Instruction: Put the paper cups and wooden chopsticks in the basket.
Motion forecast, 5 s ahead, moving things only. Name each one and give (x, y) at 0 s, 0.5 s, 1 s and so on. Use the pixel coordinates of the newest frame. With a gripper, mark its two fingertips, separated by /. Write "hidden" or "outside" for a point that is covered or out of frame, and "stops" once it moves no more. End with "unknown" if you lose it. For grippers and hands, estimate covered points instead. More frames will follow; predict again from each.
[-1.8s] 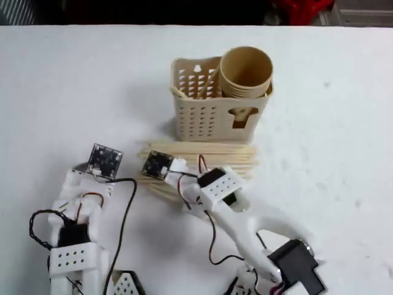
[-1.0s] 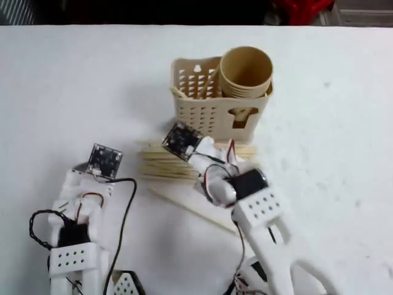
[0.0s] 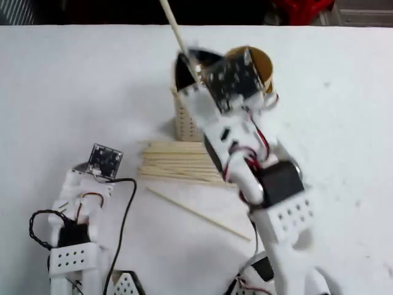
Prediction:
wooden chopstick: (184, 48) (180, 35) (186, 37) (186, 41) (188, 62) (189, 82) stops
wooden chopstick: (199, 214) (199, 214) (199, 214) (199, 214) (199, 214) (199, 214) hidden hidden hidden (217, 163) (216, 154)
right gripper: (181, 52)/(189, 50) (172, 25)/(183, 21) (180, 29)/(190, 27) (181, 35)/(190, 35) (189, 53)/(203, 51) (197, 126)/(210, 118) (189, 194)/(195, 183) (184, 211)/(187, 202) (184, 209)/(187, 203) (203, 173)/(207, 167) (208, 152)/(215, 147)

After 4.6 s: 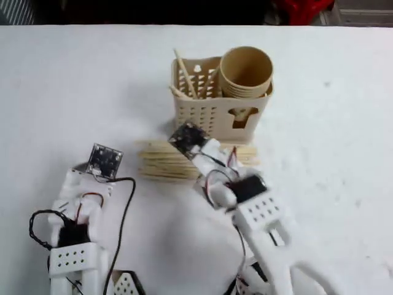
wooden chopstick: (217, 163) (216, 152) (209, 90) (185, 35) hidden (216, 80) stops
right gripper: (208, 163)/(212, 158) (208, 149)/(215, 144) (205, 90)/(214, 88) (176, 25)/(189, 21) (170, 20)/(187, 11) (188, 94)/(205, 87) (193, 133)/(207, 125) (194, 159)/(205, 150) (195, 175)/(204, 165) stops

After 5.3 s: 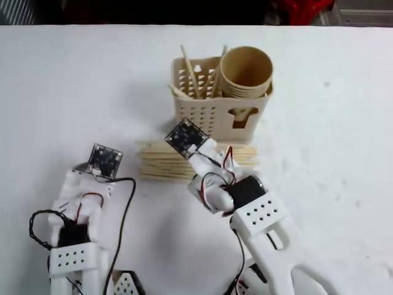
wooden chopstick: (195, 181) (195, 181) (195, 181) (195, 181) (195, 181) (195, 181) (195, 184) (195, 186) (195, 188) stops
right gripper: (196, 175)/(205, 165) (193, 173)/(201, 162) (190, 170)/(198, 160) (186, 171)/(193, 160) (182, 175)/(187, 163) (185, 174)/(190, 163) (182, 180)/(187, 169) (179, 186)/(184, 175) (179, 188)/(184, 177) (182, 186)/(187, 175) (182, 191)/(188, 179)

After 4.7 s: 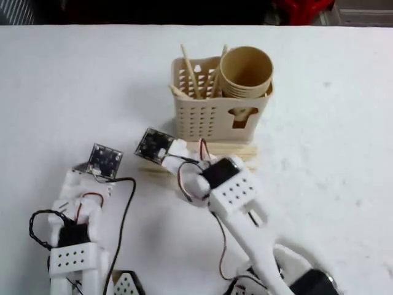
wooden chopstick: (195, 181) (195, 181) (194, 186) (194, 189) (194, 189) (194, 189) (194, 189) (194, 190) (194, 190) (191, 166) (186, 125)
wooden chopstick: (195, 191) (195, 191) (195, 194) (195, 198) (195, 199) (196, 200) stops
right gripper: (182, 186)/(188, 174) (182, 195)/(187, 183) (177, 190)/(182, 179) (180, 184)/(186, 173) (185, 190)/(191, 178) (184, 189)/(191, 178) (183, 189)/(190, 178) (183, 193)/(189, 184) (182, 189)/(185, 182) (181, 162)/(186, 157) (180, 124)/(188, 120)

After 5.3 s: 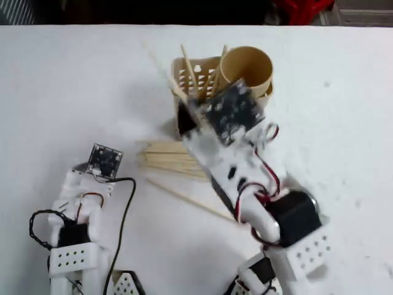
wooden chopstick: (216, 80) (216, 80) (216, 80) (216, 80) (207, 79) stops
wooden chopstick: (184, 101) (179, 69) (175, 37) (174, 42) (189, 78) stops
wooden chopstick: (196, 202) (196, 202) (196, 202) (196, 202) (196, 202) (196, 202) hidden hidden hidden hidden (203, 98)
right gripper: (180, 101)/(189, 97) (172, 61)/(183, 57) (165, 20)/(176, 17) (166, 33)/(174, 29) (170, 47)/(176, 44) (180, 161)/(189, 153) (177, 198)/(183, 187) (176, 196)/(180, 189) (179, 170)/(184, 164) (186, 128)/(194, 123) (193, 85)/(204, 82)

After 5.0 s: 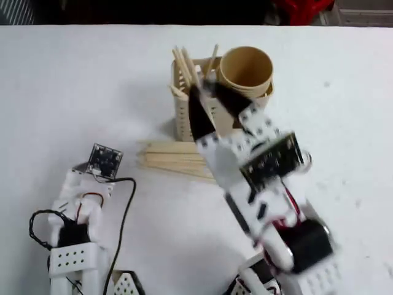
wooden chopstick: (203, 98) (189, 20) (195, 21) (196, 42) (198, 75) stops
pile of wooden chopsticks: (198, 160) (198, 160) (198, 160) (198, 160) (198, 160) (198, 160) (198, 160) (198, 162) (197, 163) (196, 164) (198, 169)
left gripper: (88, 164)/(94, 166) (88, 164)/(94, 166) (88, 164)/(94, 166) (88, 164)/(94, 166) (88, 164)/(94, 166) (88, 164)/(94, 166) (88, 164)/(94, 166) (87, 164)/(94, 166) (80, 166)/(86, 167) (68, 168)/(74, 169) (65, 169)/(72, 170)
right gripper: (193, 85)/(204, 82) (179, 5)/(190, 2) (185, 5)/(199, 1) (182, 59)/(195, 53) (177, 149)/(187, 138) (184, 175)/(190, 163) (187, 178)/(193, 168) (187, 173)/(195, 163) (176, 161)/(184, 152) (157, 149)/(165, 141) (161, 158)/(170, 150)

